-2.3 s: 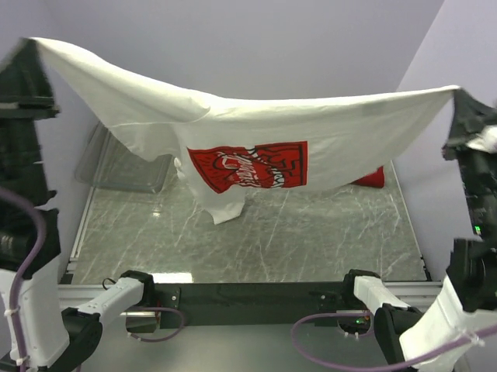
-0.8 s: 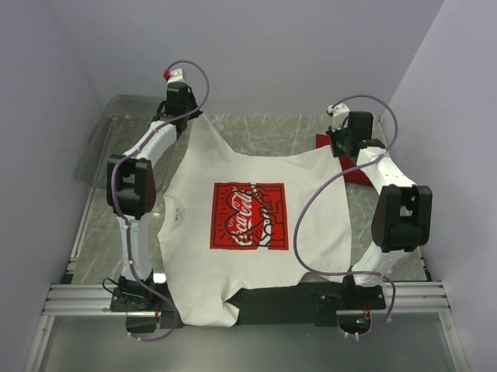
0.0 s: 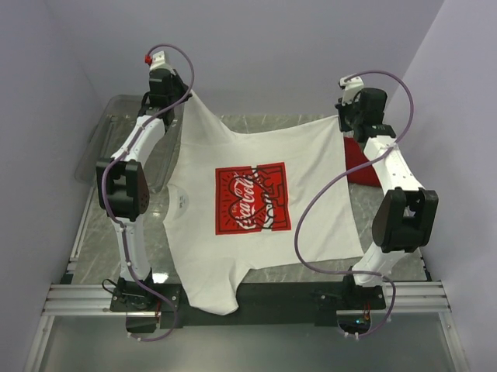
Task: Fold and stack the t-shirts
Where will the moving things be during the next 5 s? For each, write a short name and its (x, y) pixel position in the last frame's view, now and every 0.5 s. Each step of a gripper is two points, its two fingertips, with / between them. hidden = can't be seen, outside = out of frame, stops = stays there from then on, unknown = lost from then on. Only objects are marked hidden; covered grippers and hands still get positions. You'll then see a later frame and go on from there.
white Coca-Cola t-shirt: (256, 202) (257, 201) (258, 201) (258, 202) (258, 205) (258, 207) (258, 210) (258, 212) stops
robot's left gripper: (187, 87)/(187, 87) (192, 81)/(192, 81) (197, 103)/(197, 103) (193, 108)/(193, 108) (190, 124)/(190, 124) (187, 133)/(187, 133) (185, 137)/(185, 137) (190, 146)/(190, 146) (191, 153)/(191, 153) (191, 158)/(191, 158) (193, 166)/(193, 166)
robot's right gripper: (341, 116)/(341, 116) (345, 119)/(345, 119) (341, 128)/(341, 128) (340, 138)/(340, 138) (342, 142)/(342, 142) (344, 143)/(344, 143) (345, 139)/(345, 139) (344, 141)/(344, 141) (345, 141)/(345, 141) (345, 153)/(346, 153) (351, 151)/(361, 148)

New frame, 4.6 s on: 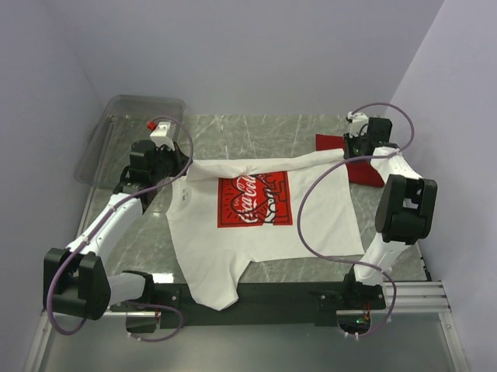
robot's left gripper: (192, 160)/(192, 160) (193, 168)/(193, 168) (182, 187)/(198, 186) (197, 171)/(211, 171) (205, 176)/(217, 176) (210, 179)/(212, 179) (214, 177)/(214, 177) (231, 201)/(232, 201) (205, 189)/(222, 193) (185, 193)/(205, 195) (184, 193)/(205, 194)
robot's right gripper: (344, 156)/(349, 155) (349, 152)/(359, 148) (335, 161)/(343, 158) (316, 167)/(323, 164) (315, 172)/(322, 169) (316, 173)/(324, 170) (319, 173)/(327, 170) (321, 172)/(328, 170) (329, 169)/(338, 167) (344, 162)/(353, 162) (344, 159)/(352, 161)

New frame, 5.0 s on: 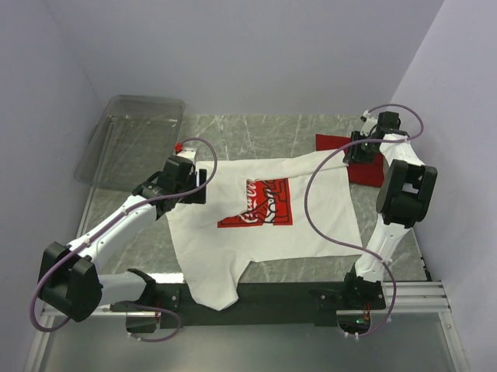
white Coca-Cola t-shirt: (259, 215) (259, 215) (259, 215) (259, 215) (259, 215) (259, 215) (259, 215) (259, 215) (262, 211) (266, 207) (267, 205)
robot's left gripper: (184, 193)/(205, 194) (184, 193)/(205, 194) (184, 193)/(205, 194) (182, 201)/(204, 193) (156, 220)/(172, 201) (146, 221)/(161, 205) (148, 221)/(164, 207) (149, 221)/(165, 207) (149, 220)/(165, 207) (166, 202)/(186, 202) (195, 197)/(210, 215)
robot's right gripper: (344, 160)/(352, 161) (345, 165)/(345, 165) (351, 160)/(354, 161) (336, 199)/(346, 186) (270, 276)/(257, 255) (246, 307)/(233, 291) (233, 304)/(225, 292) (228, 305)/(221, 289) (217, 292)/(217, 292) (229, 218)/(229, 218) (237, 212)/(237, 212)

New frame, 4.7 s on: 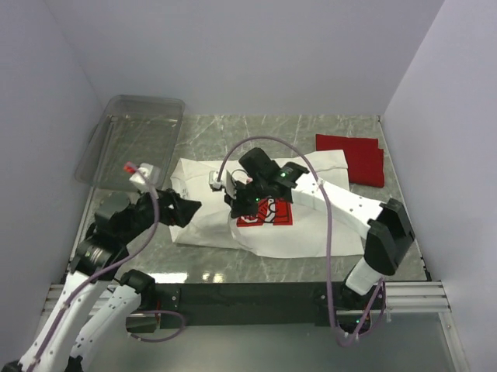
robot's left gripper: (180, 195)/(200, 202) (201, 202)/(212, 224) (210, 211)/(217, 236) (214, 207)/(221, 225) (207, 198)/(216, 213) (206, 200)/(213, 210) (209, 205)/(209, 205) (199, 195)/(199, 195) (198, 189)/(198, 189) (196, 193)/(196, 193) (198, 195)/(198, 195)
robot's right gripper: (232, 215)/(232, 215) (235, 213)/(235, 213) (234, 210)/(234, 210) (231, 209)/(231, 209) (233, 208)/(233, 208) (234, 209)/(234, 209) (234, 209)/(234, 209) (243, 201)/(246, 192) (327, 225)/(331, 207) (346, 259)/(346, 244) (344, 256)/(344, 251)

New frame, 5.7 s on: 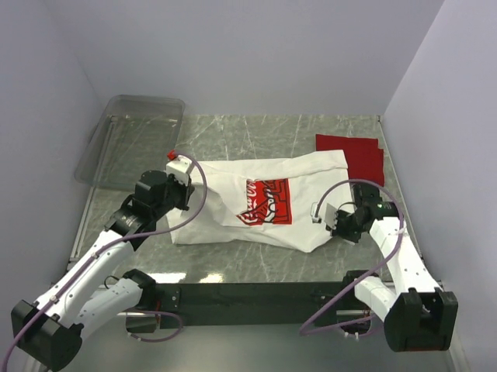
white Coca-Cola t-shirt: (263, 201) (261, 197) (259, 192) (259, 191) stops
robot's left gripper: (193, 188)/(193, 188) (187, 170)/(187, 170) (188, 164)/(188, 164) (193, 155)/(193, 155) (194, 150)/(194, 150) (194, 150)/(194, 150) (187, 147)/(202, 150) (171, 174)/(191, 175) (173, 206)/(190, 203) (171, 211)/(184, 208) (181, 207)/(181, 207)
robot's right gripper: (338, 234)/(338, 234) (343, 211)/(343, 211) (340, 193)/(340, 193) stops

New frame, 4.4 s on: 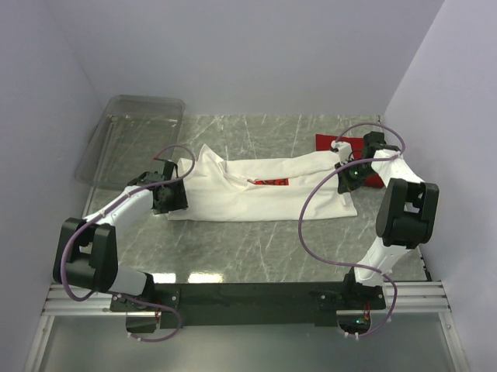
white Coca-Cola t-shirt: (259, 188) (260, 188) (264, 191) (265, 196) (265, 199) stops
robot's left gripper: (169, 211)/(185, 207) (180, 210)/(180, 210) (179, 216)/(179, 216) (181, 233)/(181, 233) (172, 240)/(186, 232) (178, 217)/(190, 209) (185, 218)/(196, 210) (185, 197)/(193, 190) (195, 187)/(203, 183) (197, 186)/(200, 184) (190, 185)/(198, 182)
robot's right gripper: (339, 191)/(339, 191) (340, 192)/(340, 192) (347, 194)/(347, 194) (350, 200)/(350, 200) (351, 204)/(356, 200) (364, 202)/(372, 198) (358, 213)/(365, 207) (356, 206)/(359, 203) (356, 200)/(356, 200) (355, 196)/(359, 192) (352, 197)/(357, 192)

